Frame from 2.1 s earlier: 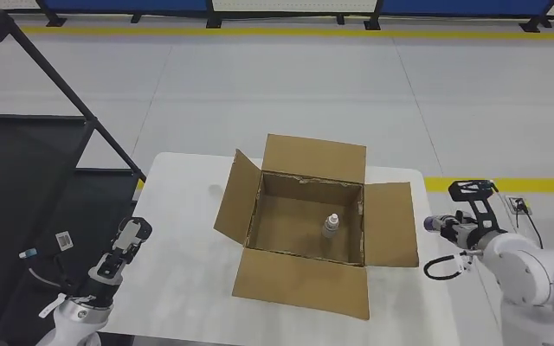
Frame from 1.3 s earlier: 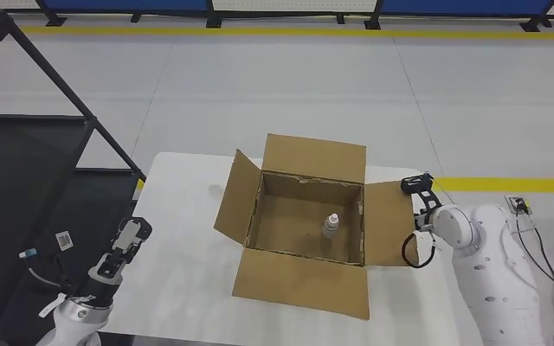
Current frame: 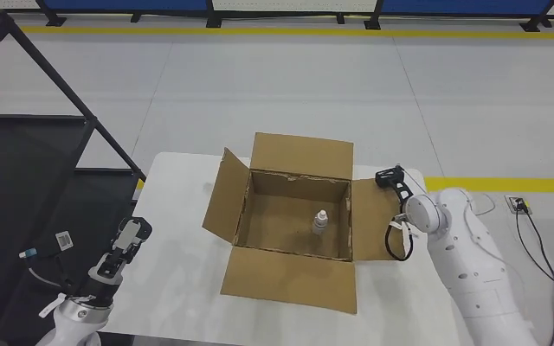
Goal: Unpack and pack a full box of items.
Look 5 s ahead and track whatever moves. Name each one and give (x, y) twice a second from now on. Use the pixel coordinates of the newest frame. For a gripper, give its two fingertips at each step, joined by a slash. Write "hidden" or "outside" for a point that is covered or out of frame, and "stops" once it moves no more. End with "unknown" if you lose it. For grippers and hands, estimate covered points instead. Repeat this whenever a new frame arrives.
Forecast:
small white bottle: (319, 222) (313, 220) (313, 220) (313, 220) (313, 220) (313, 220) (313, 220) (313, 220) (316, 208) (407, 230) (406, 241)
blue spray can: hidden (396, 220) (402, 230) (403, 232) (403, 232) hidden hidden hidden hidden (403, 232) (403, 232)
robot's right gripper: (383, 214)/(395, 211) (387, 219)/(399, 216) (396, 230)/(408, 228) (390, 229)/(417, 223) (410, 203)/(468, 197) (309, 227)/(342, 188) (297, 229)/(325, 195) (305, 222)/(313, 214) (311, 208)/(318, 200) (403, 230)/(415, 224) (411, 260)/(422, 257)

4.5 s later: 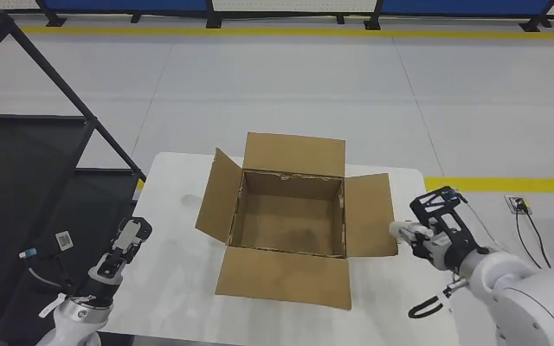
cardboard box: (292, 221) (292, 221) (292, 221) (292, 221) (291, 221) (290, 221) (288, 221) (287, 221) (281, 233) stops
small white bottle: (407, 230) (406, 241) (405, 252) (404, 257) stops
robot's left gripper: (140, 220)/(133, 224) (140, 220)/(133, 224) (140, 220)/(133, 224) (140, 220)/(133, 224) (134, 222)/(129, 225) (142, 218)/(145, 217) (147, 219)/(150, 218) (144, 219)/(146, 219) (143, 219)/(144, 218) (141, 220)/(142, 221) (139, 256)/(155, 282)
robot's right gripper: (403, 230)/(415, 224) (411, 260)/(422, 257) (400, 253)/(411, 250) (394, 246)/(438, 239) (380, 216)/(410, 207) (360, 216)/(378, 198) (352, 213)/(373, 197) (353, 198)/(359, 196) (351, 195)/(351, 195) (342, 198)/(359, 192) (367, 214)/(391, 185)

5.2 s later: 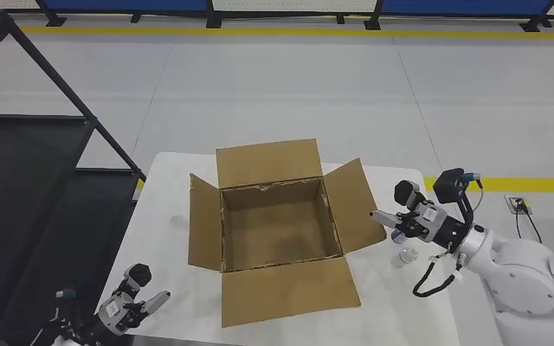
small white bottle: (404, 257) (404, 257) (404, 257) (404, 257) (404, 257) (404, 257) (409, 245) (428, 206) (315, 200) (268, 206) (268, 214)
robot's left gripper: (142, 265)/(168, 296) (169, 266)/(201, 300) (193, 253)/(231, 282) (185, 245)/(225, 268) (175, 241)/(215, 261) (152, 244)/(193, 268) (144, 244)/(187, 270) (135, 241)/(178, 267) (95, 243)/(138, 267) (90, 247)/(126, 274) (89, 247)/(126, 274)
robot's right gripper: (370, 217)/(397, 186) (382, 212)/(408, 183) (403, 223)/(424, 193) (411, 249)/(436, 225) (395, 260)/(432, 248) (387, 262)/(415, 254) (399, 246)/(407, 244) (421, 207)/(430, 204) (311, 195)/(319, 189) (261, 207)/(268, 201) (259, 219)/(265, 213)

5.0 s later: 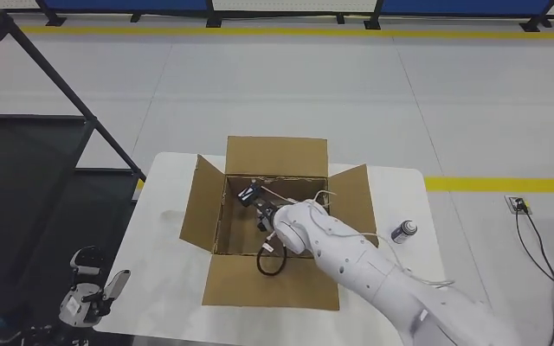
blue spray can: (403, 232) (403, 232) (403, 232) (403, 232) (403, 232) (410, 216) (393, 170) (295, 206) (295, 214) (299, 213) (301, 212)
robot's right gripper: (259, 219)/(265, 213) (244, 224)/(277, 196) (259, 212)/(296, 181) (389, 201)/(443, 193) (387, 230)/(432, 226) (397, 223)/(412, 222) (387, 172)/(400, 166) (287, 209)/(296, 201) (287, 214)/(296, 207) (273, 222)/(305, 196) (284, 220)/(320, 185)

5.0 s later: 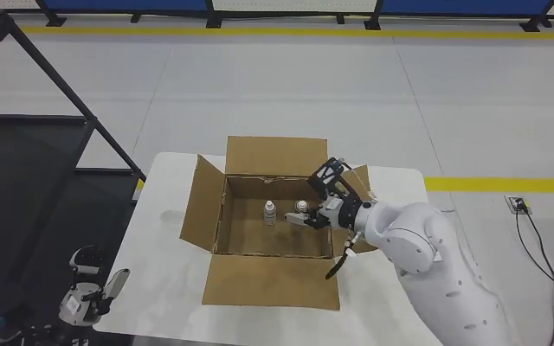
cardboard box: (277, 223) (277, 223) (279, 223) (280, 223) (275, 223) (273, 223) (273, 223) (273, 223) (273, 223) (273, 215) (274, 207)
robot's left gripper: (89, 246)/(126, 272) (124, 215)/(152, 227) (148, 213)/(191, 223) (181, 211)/(225, 232) (198, 203)/(242, 228) (204, 203)/(247, 229) (204, 201)/(247, 227) (164, 226)/(204, 262) (185, 266)/(212, 316) (177, 245)/(210, 292) (180, 214)/(222, 250)
robot's right gripper: (284, 220)/(320, 185) (344, 210)/(376, 182) (366, 200)/(388, 186) (353, 210)/(358, 197) (315, 218)/(316, 202) (290, 237)/(301, 209) (285, 238)/(299, 208) (297, 219)/(306, 187) (318, 183)/(333, 165) (325, 149)/(354, 148) (312, 155)/(338, 156)

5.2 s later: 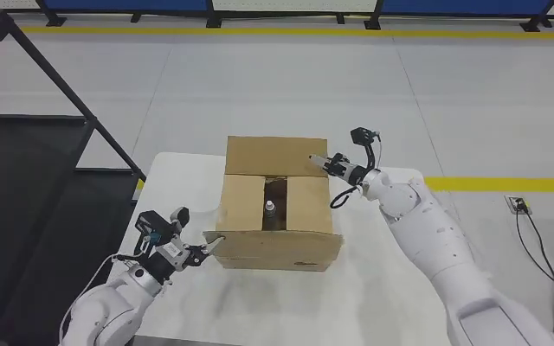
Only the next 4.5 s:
cardboard box: (274, 206) (274, 219) stops
robot's left gripper: (182, 207)/(225, 240) (186, 207)/(229, 238) (190, 198)/(233, 226) (197, 193)/(239, 221) (202, 192)/(244, 221) (167, 187)/(214, 205) (124, 212)/(165, 212) (152, 229)/(194, 235) (155, 225)/(200, 231) (137, 216)/(183, 210)
robot's right gripper: (309, 157)/(333, 160) (314, 148)/(325, 153) (314, 158)/(322, 164) (299, 166)/(309, 185) (297, 176)/(303, 198) (303, 185)/(308, 206) (303, 186)/(309, 206) (300, 189)/(307, 209) stops

